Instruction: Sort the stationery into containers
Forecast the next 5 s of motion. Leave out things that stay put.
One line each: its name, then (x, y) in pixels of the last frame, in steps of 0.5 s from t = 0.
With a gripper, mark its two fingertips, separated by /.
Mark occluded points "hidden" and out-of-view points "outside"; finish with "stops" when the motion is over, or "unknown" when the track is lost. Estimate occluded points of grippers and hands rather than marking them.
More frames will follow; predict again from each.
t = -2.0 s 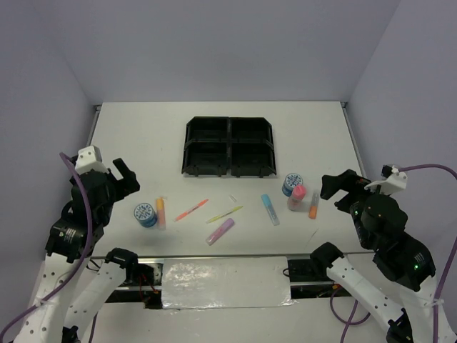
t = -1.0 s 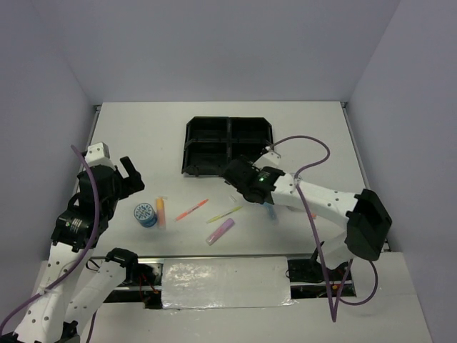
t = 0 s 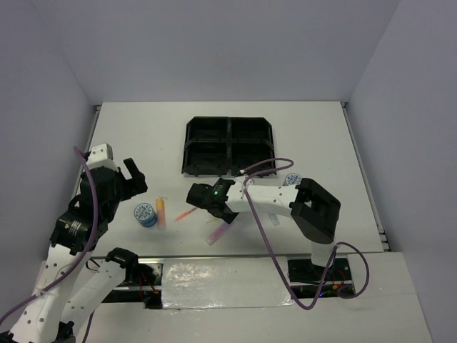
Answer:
thin yellow pen: (224, 214) (224, 214) (225, 214) (226, 214) (228, 212) hidden (230, 213) hidden (245, 189) (238, 192) (234, 193)
robot's left gripper: (115, 182)/(142, 175) (115, 182)/(142, 175) (115, 182)/(142, 175) (115, 182)/(142, 175) (114, 182)/(141, 175) (114, 182)/(141, 175) (115, 182)/(142, 175) (135, 174)/(159, 162) (160, 192)/(176, 178) (162, 199)/(173, 185) (162, 201)/(171, 187)
robot's right gripper: (214, 201)/(228, 213) (216, 206)/(230, 217) (221, 210)/(231, 218) (224, 213)/(230, 217) (227, 215)/(229, 217) (229, 216)/(229, 216) (233, 211)/(233, 211) (241, 189)/(241, 189) (247, 188)/(247, 188) (238, 192)/(238, 192) (234, 194)/(234, 194)

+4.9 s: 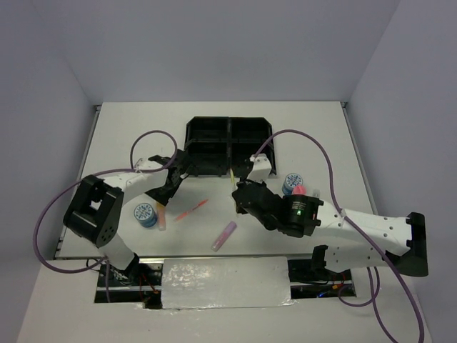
thin yellow pen: (234, 193) (232, 195) (231, 197) (231, 197) (230, 199) (223, 212) (199, 217) (197, 213) (196, 211) (196, 210) (197, 205)
clear pen cap: hidden hidden hidden hidden hidden (186, 162) (185, 168) (187, 171) stops
robot's left gripper: (162, 201)/(171, 187) (161, 203)/(170, 189) (157, 204)/(165, 189) (158, 202)/(162, 195) (162, 196)/(163, 195) (183, 157)/(184, 157) (186, 171)/(186, 171) (187, 171)/(187, 171) stops
robot's right gripper: (235, 193)/(235, 193) (232, 195)/(232, 195) (231, 196)/(231, 196) (231, 196)/(231, 196) (232, 199)/(232, 199) (220, 215)/(220, 215) (199, 217)/(199, 217) (197, 215)/(197, 215) (195, 211)/(195, 211) (195, 209)/(195, 209) (197, 206)/(197, 206)

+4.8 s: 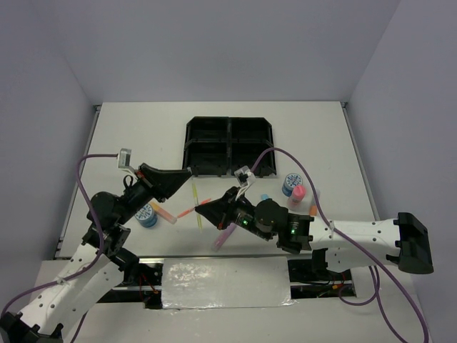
thin yellow pen: (197, 205) (197, 204) (196, 202) (196, 201) (198, 200) (199, 199) (198, 196) (195, 192) (194, 189) stops
robot's right gripper: (197, 206)/(197, 206) (197, 205)/(197, 205) (196, 203)/(196, 203) (196, 200)/(196, 200) (198, 199)/(198, 199) (199, 197)/(199, 197) (197, 196)/(197, 196) (195, 189)/(195, 189) (192, 187)/(192, 187) stops

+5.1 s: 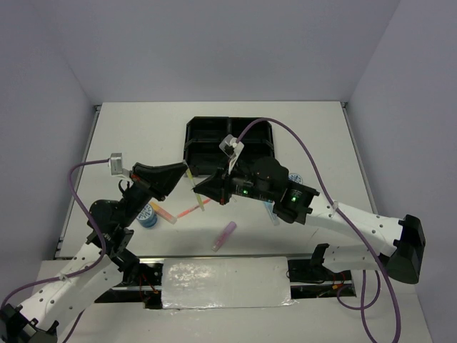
thin yellow pen: (196, 187) (194, 185) (191, 175) (214, 150) (229, 133) hidden hidden hidden hidden (248, 161) (248, 161)
clear pen cap: (185, 164) (184, 162) (184, 152) (203, 131) (216, 118) hidden hidden hidden hidden (237, 156) (237, 156)
robot's left gripper: (187, 166)/(187, 166) (186, 164)/(186, 164) (184, 160)/(193, 166) (155, 150)/(172, 153) (135, 188)/(160, 189) (129, 188)/(154, 191) (130, 188)/(154, 191) (130, 188)/(155, 192) (130, 188)/(155, 192) (131, 188)/(155, 193) (158, 184)/(183, 188)
robot's right gripper: (194, 185)/(194, 185) (193, 182)/(193, 182) (191, 174)/(191, 174) (204, 151)/(204, 151) (243, 135)/(243, 135) (258, 152)/(258, 152) (256, 153)/(256, 153) (254, 153)/(254, 153) (251, 157)/(252, 155) (248, 157)/(254, 148) (243, 144)/(266, 134)

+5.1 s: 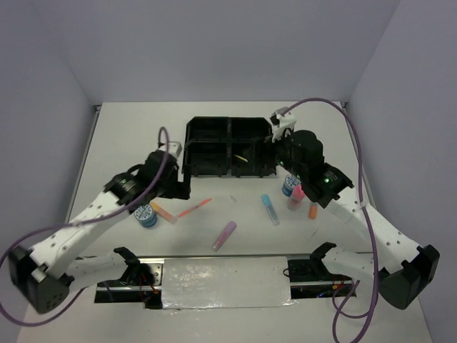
thin orange pen: (194, 208) (194, 208) (196, 209) (195, 211) (175, 202) (166, 199) (175, 200) (195, 203) (214, 204) (217, 201) (217, 200)
clear pen cap: (233, 199) (233, 199) (233, 199) (233, 199) (233, 199) (233, 199) hidden hidden (235, 159) (226, 163) (221, 166)
robot's left gripper: (164, 186)/(188, 190) (183, 199)/(204, 203) (195, 205)/(200, 207) (199, 207)/(201, 208) (176, 187)/(178, 187) (166, 193)/(169, 193) (169, 193)/(172, 194) (180, 195)/(182, 196) (214, 198)/(215, 199) (218, 196)/(219, 197) (218, 194)/(219, 196)
robot's right gripper: (244, 152)/(266, 142) (248, 185)/(266, 174) (247, 189)/(264, 177) (238, 188)/(255, 179) (227, 191)/(238, 185) (230, 195)/(236, 191) (229, 200)/(232, 198) (227, 189)/(227, 189) (236, 157)/(236, 157) (227, 160)/(227, 160) (221, 165)/(221, 165)

